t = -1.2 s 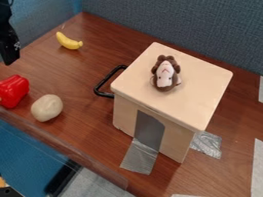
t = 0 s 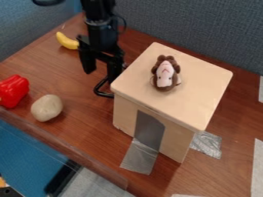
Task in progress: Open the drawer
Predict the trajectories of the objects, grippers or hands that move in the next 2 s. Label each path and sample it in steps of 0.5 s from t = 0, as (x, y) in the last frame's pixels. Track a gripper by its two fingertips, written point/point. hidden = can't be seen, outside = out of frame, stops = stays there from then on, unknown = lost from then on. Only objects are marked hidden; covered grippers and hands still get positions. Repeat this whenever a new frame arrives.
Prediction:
wooden drawer with red front: (158, 101) (158, 101) (147, 96) (123, 85) (118, 83)
black robot gripper: (89, 73)/(114, 84) (96, 82)/(111, 88) (88, 80)/(94, 82) (65, 66)/(72, 69) (53, 61)/(67, 66)

